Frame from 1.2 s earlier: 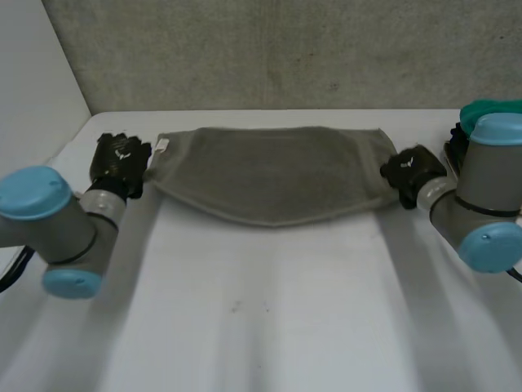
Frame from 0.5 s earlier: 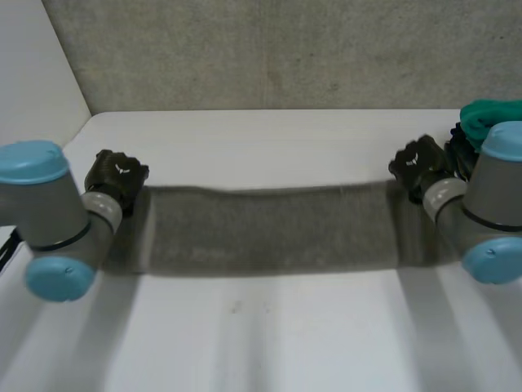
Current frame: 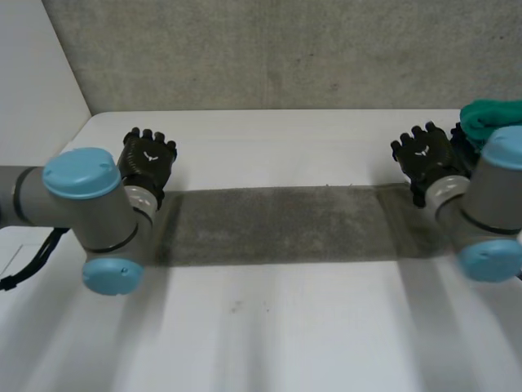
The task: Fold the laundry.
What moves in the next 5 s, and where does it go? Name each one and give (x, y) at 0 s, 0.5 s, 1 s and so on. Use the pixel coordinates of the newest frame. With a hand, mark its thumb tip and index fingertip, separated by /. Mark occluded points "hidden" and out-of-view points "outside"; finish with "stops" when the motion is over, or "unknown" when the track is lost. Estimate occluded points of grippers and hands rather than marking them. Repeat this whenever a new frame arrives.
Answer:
gray towel: (294, 226) (294, 226) (294, 226) (300, 231) (307, 238) (278, 241) (269, 242) (268, 247) (251, 254) (248, 256) (244, 256)
left black robot hand: (159, 203)/(172, 145) (157, 216)/(173, 153) (155, 229)/(174, 161) (149, 227)/(168, 156) (142, 222)/(160, 148) (145, 218)/(163, 140) (165, 219)/(187, 140) (191, 226)/(211, 146) (217, 236)/(230, 153) (211, 287)/(222, 209) (212, 228)/(238, 142)
right black robot hand: (418, 203)/(396, 145) (439, 228)/(414, 174) (459, 253)/(432, 203) (439, 232)/(411, 187) (409, 199)/(381, 159) (316, 231)/(271, 184) (326, 255)/(294, 216) (343, 247)/(324, 203) (301, 240)/(278, 170) (297, 260)/(269, 197) (280, 292)/(239, 225)

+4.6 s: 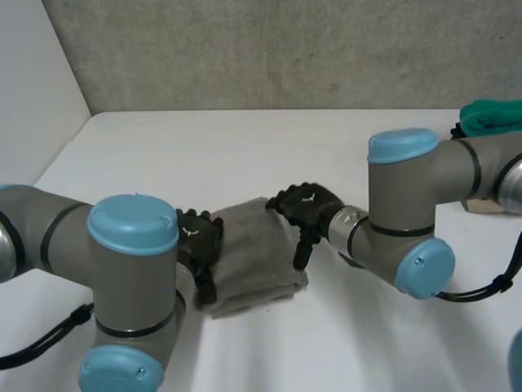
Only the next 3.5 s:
gray towel: (248, 256) (243, 256) (241, 243) (242, 245) (243, 244) (293, 166) (407, 31) (485, 105)
left black robot hand: (209, 299)/(219, 222) (213, 210)/(243, 122) (214, 213)/(242, 127) (212, 215)/(239, 130) (209, 217)/(236, 132) (204, 210)/(229, 125) (200, 201)/(224, 115) (201, 211)/(226, 127)
right black robot hand: (299, 265)/(269, 205) (275, 299)/(232, 230) (261, 274)/(228, 230) (265, 279)/(231, 236) (268, 280)/(233, 239) (318, 194)/(286, 161) (418, 37)/(391, 8) outside

